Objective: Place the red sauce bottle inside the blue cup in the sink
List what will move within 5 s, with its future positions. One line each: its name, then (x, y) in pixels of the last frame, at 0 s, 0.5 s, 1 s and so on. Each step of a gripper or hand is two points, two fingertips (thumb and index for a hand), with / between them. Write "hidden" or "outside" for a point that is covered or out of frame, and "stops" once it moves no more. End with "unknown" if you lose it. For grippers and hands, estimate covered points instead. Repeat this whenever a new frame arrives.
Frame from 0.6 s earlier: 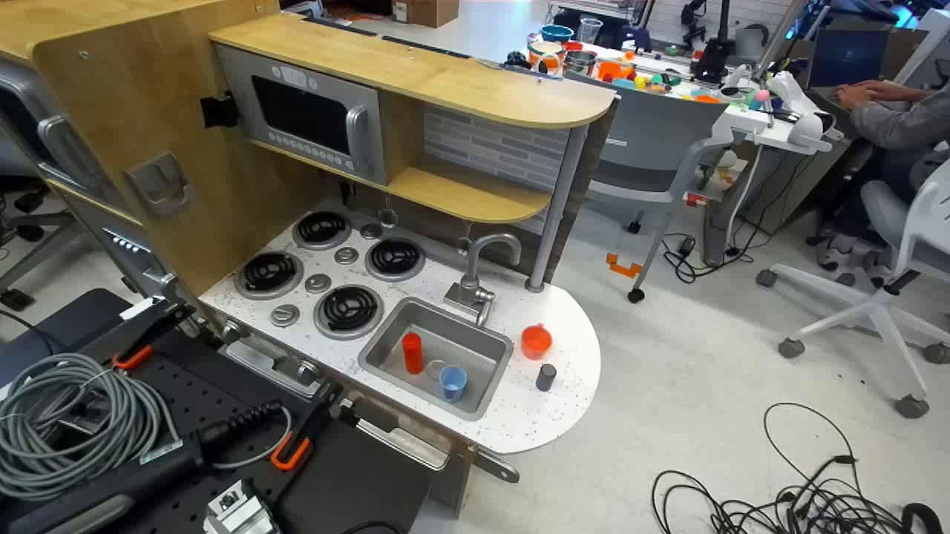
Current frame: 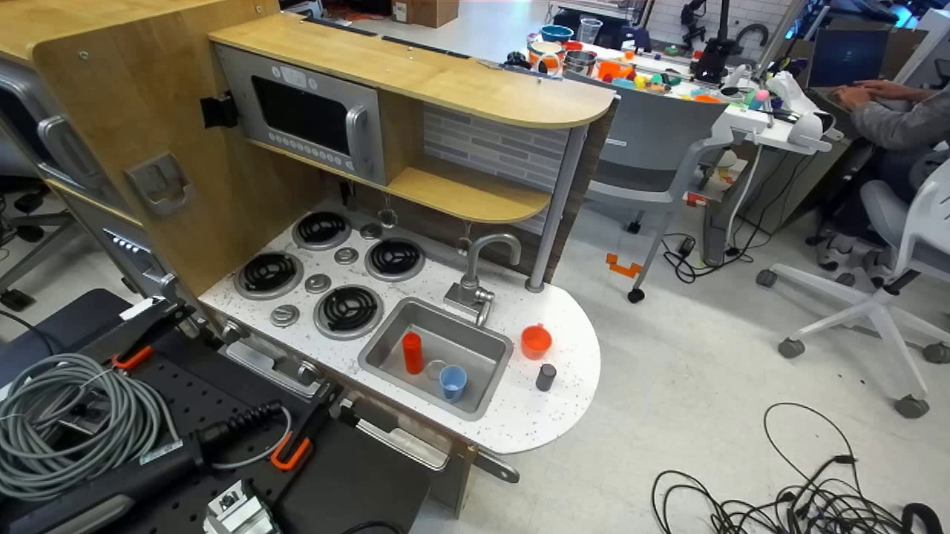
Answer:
human hand on the left: (845, 89)/(834, 90) (845, 89)/(835, 89) (846, 89)/(836, 87) (845, 89)/(835, 87) (859, 81)/(847, 75) (863, 81)/(850, 75) (841, 91)/(827, 90) (831, 94)/(816, 94) stops
gripper: outside outside (242, 114)/(195, 79) (339, 211)/(278, 180) (383, 290)/(327, 264) (416, 335)/(363, 316) (430, 364)/(379, 349) (434, 375)/(386, 364) (444, 365)/(396, 364) (427, 346)/(382, 342) (431, 343)/(387, 339)

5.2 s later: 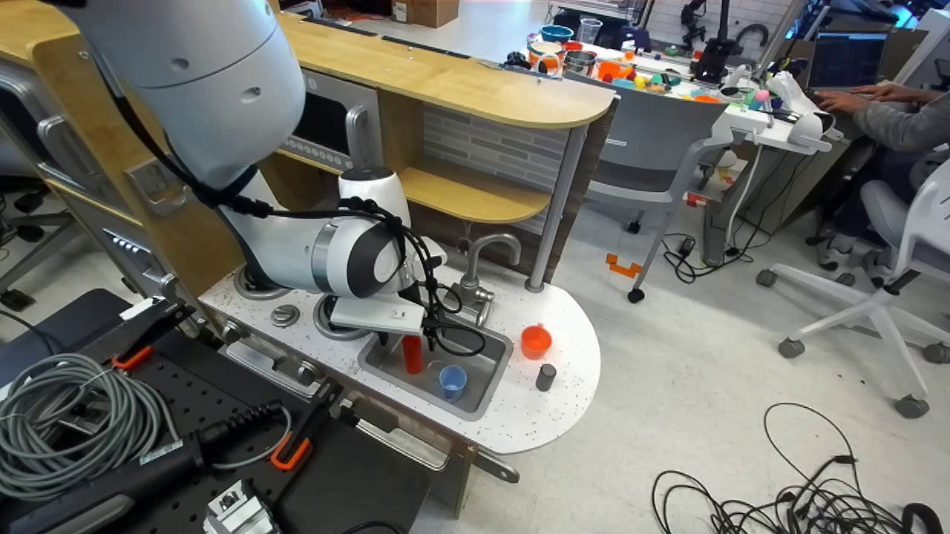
red sauce bottle: (413, 353) (413, 353) (419, 353) (424, 335) (439, 335) (451, 350) (450, 368) (448, 371) (448, 367) (456, 380) (452, 380)
white wheeled office chair: (885, 282) (885, 282) (885, 282) (885, 282) (885, 282) (885, 279) (883, 272) (882, 266) stops
human hand on the left: (828, 93)/(813, 93) (829, 93)/(815, 93) (830, 92)/(816, 90) (844, 87)/(830, 83) outside outside outside outside outside outside outside
gripper: (432, 345)/(389, 341) (432, 350)/(397, 345) (429, 351)/(412, 347) (430, 333)/(413, 327) (452, 329)/(435, 320) (464, 351)/(447, 340) (460, 371)/(443, 360) (461, 371)/(444, 360) (460, 368)/(444, 358) (460, 365)/(439, 353) (483, 364)/(441, 341)

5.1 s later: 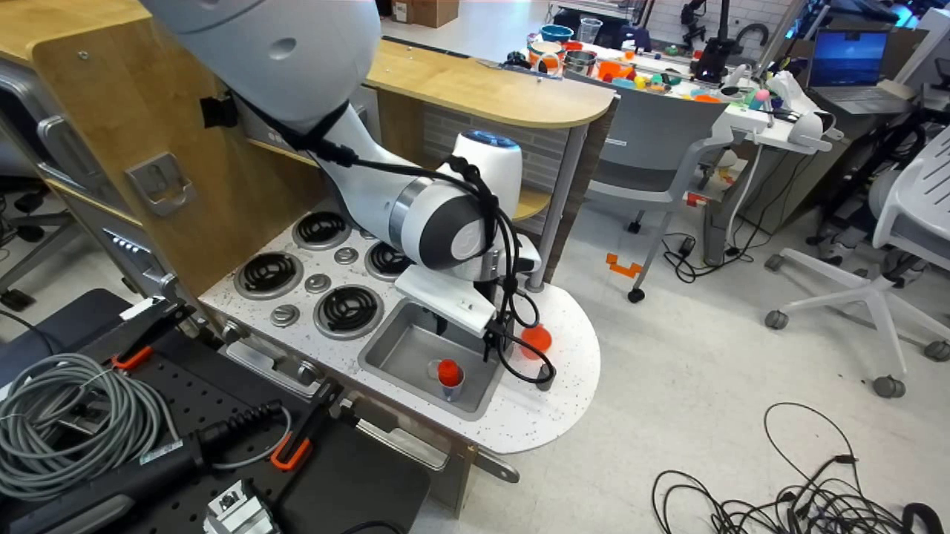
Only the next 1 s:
gripper: (487, 357)/(444, 334) (501, 345)/(453, 316) (495, 367)/(439, 326)

